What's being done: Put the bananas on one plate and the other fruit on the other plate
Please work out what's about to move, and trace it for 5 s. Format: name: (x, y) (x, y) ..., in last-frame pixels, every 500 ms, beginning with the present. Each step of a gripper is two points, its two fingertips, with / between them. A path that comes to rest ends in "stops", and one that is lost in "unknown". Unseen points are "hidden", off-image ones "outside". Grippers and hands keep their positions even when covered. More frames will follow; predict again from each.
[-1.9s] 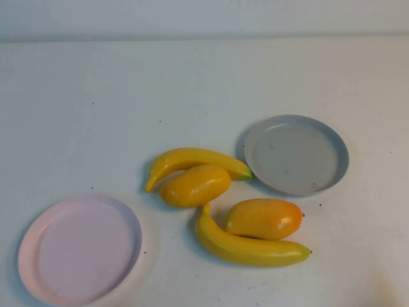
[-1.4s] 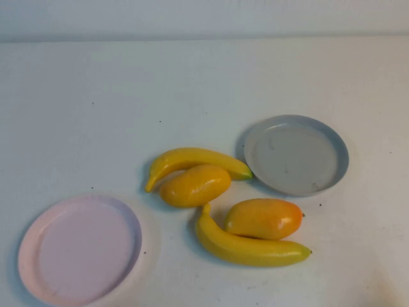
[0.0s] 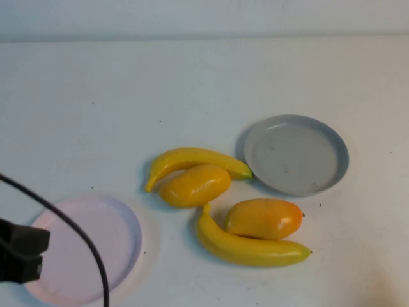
orange-tipped mango: (263, 219) (263, 219) (263, 219) (263, 219) (263, 219) (263, 216) (240, 173) (154, 165) (70, 229) (63, 240) (58, 245)
robot's left gripper: (40, 240)/(40, 240) (161, 202)/(161, 202) (255, 198)/(261, 211) (265, 186)/(270, 226) (260, 195)/(263, 233) (261, 203)/(264, 234) (253, 152)/(273, 182) (100, 163)/(132, 185) (53, 227)/(86, 241) (55, 239)/(86, 253) (40, 212)/(82, 226)

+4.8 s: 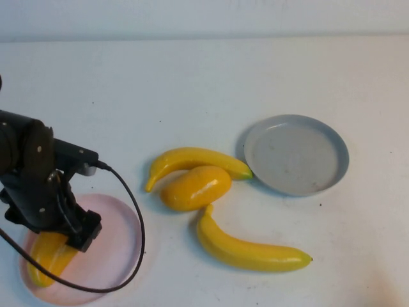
yellow mango: (196, 188) (196, 188) (196, 188) (196, 188) (196, 188) (196, 184) (198, 164) (170, 186) (124, 228) (113, 245) (108, 255)
robot's left gripper: (44, 230)/(84, 246) (71, 186)/(109, 207) (181, 158)/(206, 193) (191, 170)/(211, 203) (193, 172)/(211, 205) (195, 172)/(209, 200) (197, 147)/(216, 173) (174, 153)/(202, 176) (112, 220)/(142, 244) (102, 234)/(133, 256) (94, 233)/(129, 254)

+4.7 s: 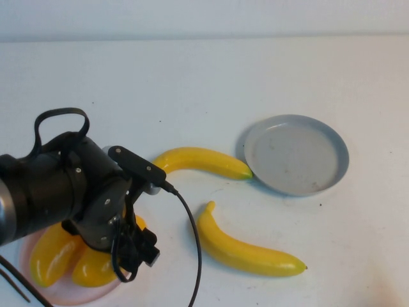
orange-tipped mango: (62, 247) (59, 245) (56, 244) (43, 240) stops
yellow mango: (109, 251) (106, 257) (103, 262) stops
robot's left gripper: (99, 234)/(132, 255) (92, 235)/(128, 255) (89, 235)/(131, 255) (94, 234)/(132, 250) (108, 232)/(129, 241) (111, 200)/(112, 200) (75, 208)/(75, 208) (88, 217)/(88, 217) outside outside outside

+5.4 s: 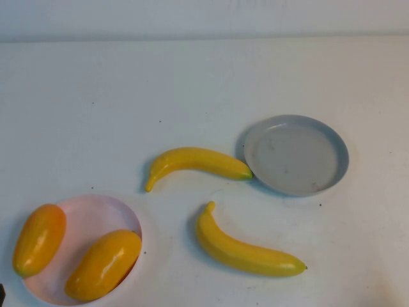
yellow banana: (243, 252) (243, 252) (243, 252) (243, 252) (243, 252) (244, 251) (246, 233) (259, 180) (310, 155) stops
robot's right gripper: outside outside outside (407, 208)/(407, 208) (278, 263)/(285, 249) (228, 256)/(239, 227) (229, 256)/(237, 236) (244, 166)/(261, 157) (289, 156)/(306, 152) (290, 142)/(314, 136) (207, 146)/(216, 126)

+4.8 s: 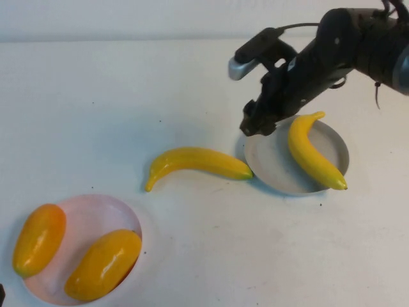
green-tipped banana: (197, 162) (197, 162) (196, 158) (225, 144) (275, 145) (277, 159) stops
robot's right gripper: (244, 130)/(260, 115) (196, 163)/(202, 142) (199, 173)/(204, 156) (212, 118)/(227, 110) (276, 161)/(294, 159) (272, 167)/(297, 165) (332, 172)/(335, 171) outside outside outside outside

